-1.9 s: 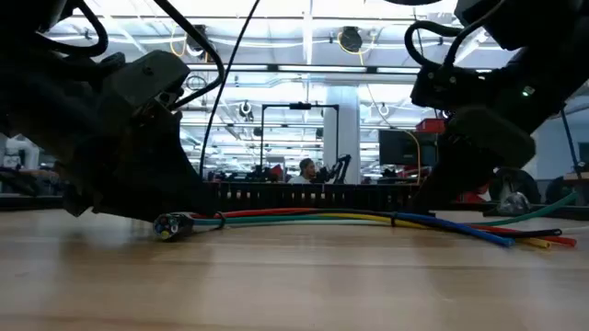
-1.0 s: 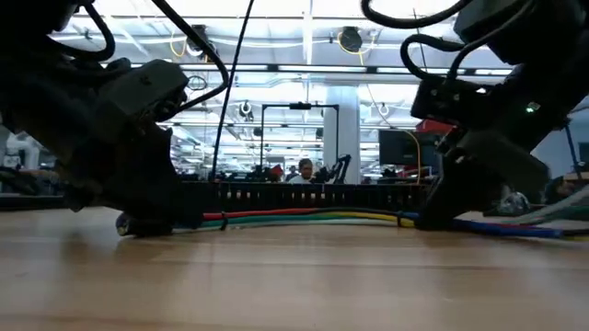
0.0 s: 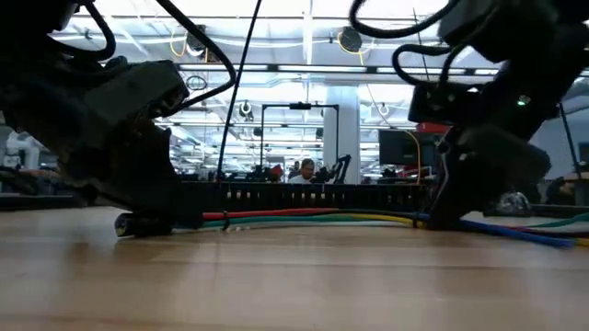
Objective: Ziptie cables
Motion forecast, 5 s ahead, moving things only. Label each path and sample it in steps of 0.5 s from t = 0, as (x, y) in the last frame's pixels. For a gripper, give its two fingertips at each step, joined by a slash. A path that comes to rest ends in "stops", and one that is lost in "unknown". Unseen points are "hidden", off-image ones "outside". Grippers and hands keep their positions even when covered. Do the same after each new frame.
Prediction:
multicolored cable bundle with zip ties: (352, 220) (350, 220) (341, 174) (332, 141) (317, 135) (304, 147) (296, 162) (287, 177) (283, 180) (277, 179) (267, 200)
black slotted cable duct: (278, 200) (278, 200) (278, 200) (278, 200) (278, 200) (277, 200) (275, 200) (274, 200) (272, 199) stops
left gripper: (194, 229)/(200, 222) (187, 228)/(192, 222) (193, 177)/(199, 172) (203, 138)/(208, 133) (202, 136)/(207, 131) (193, 152)/(197, 148) (182, 167)/(188, 163) (172, 182)/(178, 178) (166, 187)/(172, 183) (157, 188)/(165, 185) (152, 197)/(163, 193)
right gripper: (432, 230)/(423, 219) (425, 230)/(422, 222) (405, 181)/(401, 175) (387, 148)/(383, 144) (368, 140)/(364, 136) (356, 149)/(351, 145) (350, 164)/(345, 161) (344, 180)/(338, 176) (343, 186)/(337, 181) (337, 177)/(330, 168) (312, 139)/(305, 133)

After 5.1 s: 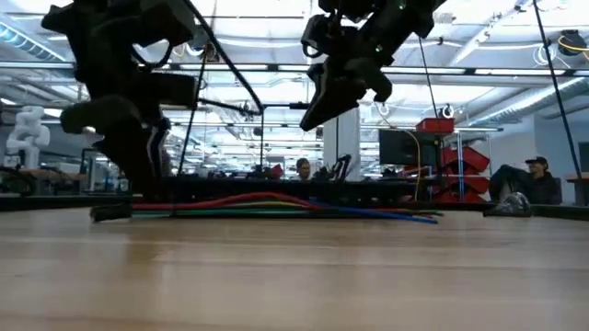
multicolored cable bundle with zip ties: (265, 205) (265, 205) (265, 205) (265, 205) (265, 205) (266, 206) (266, 206) (265, 206) (263, 203) (269, 184) (269, 165)
black slotted cable duct: (271, 198) (271, 198) (271, 198) (271, 198) (271, 198) (276, 198) (281, 199) (283, 199) (279, 196) (280, 185) (285, 177)
left gripper: (151, 199)/(163, 195) (169, 167)/(177, 163) (147, 141)/(154, 134) (136, 167)/(144, 158) (148, 179)/(158, 162) (152, 189)/(162, 176) (155, 197)/(166, 188) (156, 197)/(166, 191) (154, 190)/(161, 186) (144, 181)/(151, 176) (144, 176)/(152, 170)
right gripper: (306, 131)/(300, 126) (328, 144)/(323, 140) (364, 95)/(360, 91) (411, 179)/(404, 173) (401, 178)/(381, 162) (394, 191)/(375, 176) (388, 201)/(371, 188) (389, 202)/(377, 191) (395, 195)/(388, 187) (412, 180)/(404, 172) (436, 158)/(425, 151)

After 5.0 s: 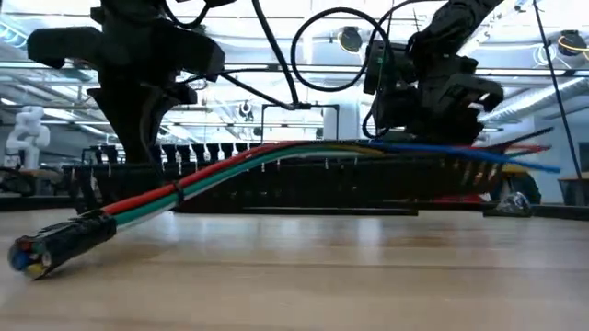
multicolored cable bundle with zip ties: (269, 165) (274, 158) (279, 168) (304, 181) (325, 183) (332, 182) (335, 182) (336, 182) (336, 182) (344, 181) (358, 181)
black slotted cable duct: (285, 177) (293, 172) (313, 191) (348, 201) (366, 199) stops
left gripper: (144, 176)/(152, 170) (145, 176)/(153, 169) (150, 186)/(158, 177) (178, 167)/(186, 160) (199, 129)/(207, 125) (207, 95)/(214, 92) (206, 45)/(212, 41) (214, 49)/(218, 44) (198, 63)/(204, 54) (176, 88)/(186, 74) (170, 131)/(183, 112)
right gripper: (436, 158)/(425, 151) (447, 144)/(436, 138) (474, 142)/(448, 155) (448, 129)/(429, 137) (420, 86)/(412, 82) (417, 29)/(411, 25) outside (372, 73)/(366, 66) (351, 73)/(345, 67) (342, 98)/(331, 94) (347, 132)/(333, 129)

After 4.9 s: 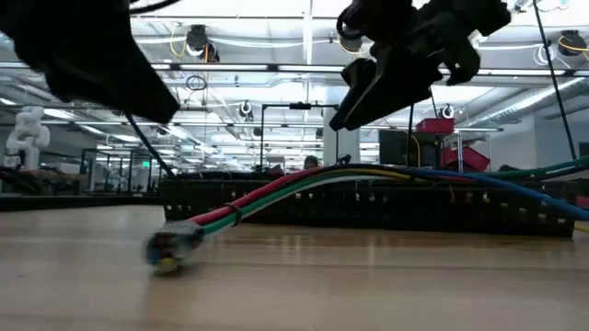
multicolored cable bundle with zip ties: (352, 179) (371, 183) (354, 182) (354, 182) (350, 156) (345, 130) (341, 115) (339, 116) (323, 114) (315, 110) (312, 107)
black slotted cable duct: (368, 202) (368, 205) (342, 203) (342, 203) (340, 203) (337, 203) (333, 203) (329, 203) (316, 203) (309, 202) (311, 203)
left gripper: (166, 124)/(179, 107) (179, 157)/(193, 132) (187, 157)/(202, 135) (206, 117)/(220, 90) (191, 109)/(204, 85) (175, 101)/(187, 80) (134, 126)/(145, 109) (55, 200)/(62, 190) outside (139, 121)/(161, 107) (175, 121)/(191, 108)
right gripper: (350, 131)/(331, 128) (368, 166)/(340, 168) (341, 166)/(324, 157) (318, 173)/(299, 164) (311, 153)/(297, 144) (304, 133)/(295, 125) (299, 121)/(293, 114) (296, 121)/(291, 116) (294, 122)/(289, 117) (289, 117)/(285, 112) (285, 112)/(281, 108)

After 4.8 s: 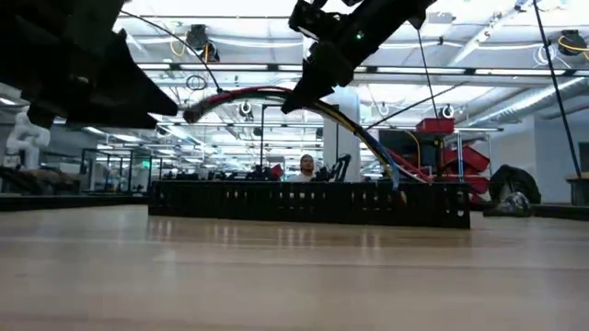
multicolored cable bundle with zip ties: (314, 109) (310, 105) (312, 109) (350, 112) (348, 98) (344, 90) (343, 86) (347, 84) (356, 82) (375, 95) (401, 131)
black slotted cable duct: (309, 202) (315, 203) (327, 203) (390, 205) (401, 205) stops
left gripper: (156, 126)/(178, 111) (203, 113)/(212, 104) (208, 132)/(215, 126) (225, 115)/(232, 109) (234, 100)/(242, 93) (230, 89)/(238, 81) (231, 87)/(239, 78) (227, 91)/(235, 82) (221, 97)/(228, 90) (222, 115)/(228, 110) (236, 157)/(242, 152)
right gripper: (285, 113)/(282, 109) (284, 112)/(280, 106) (292, 119)/(287, 114) (314, 126)/(301, 121) (405, 32)/(399, 28) (448, 149)/(443, 143) (422, 152)/(416, 141) (413, 149)/(408, 138) (417, 143)/(411, 134) (439, 141)/(432, 134) (474, 155)/(465, 149)

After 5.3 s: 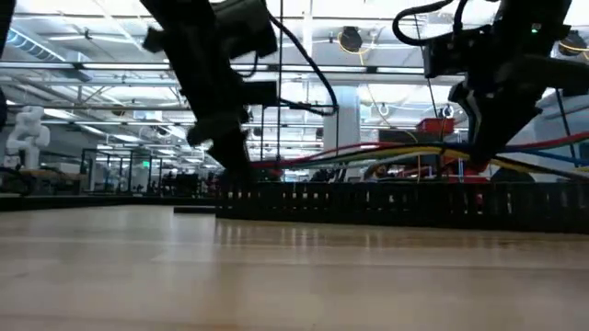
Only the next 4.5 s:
multicolored cable bundle with zip ties: (405, 153) (400, 159) (390, 163) (370, 165) (359, 174) (356, 181) (355, 183) (355, 188) (342, 192) (331, 193)
black slotted cable duct: (402, 204) (375, 204) (356, 203) (352, 203) (346, 203) (341, 203) (341, 203) (339, 203) (320, 203) (314, 203)
left gripper: (246, 187)/(252, 182) (233, 189)/(240, 184) (222, 191)/(229, 186) (213, 191)/(220, 187) (205, 193)/(213, 190) (201, 198)/(210, 194) (201, 199)/(210, 195) (201, 200)/(210, 196) (168, 204)/(177, 199) (159, 205)/(168, 200)
right gripper: (480, 172)/(470, 166) (473, 174)/(465, 169) (462, 176)/(454, 170) (444, 176)/(437, 171) (440, 183)/(432, 178) (440, 187)/(432, 182) (423, 157)/(416, 153) (364, 167)/(358, 165) (388, 172)/(382, 167) (426, 186)/(419, 182)

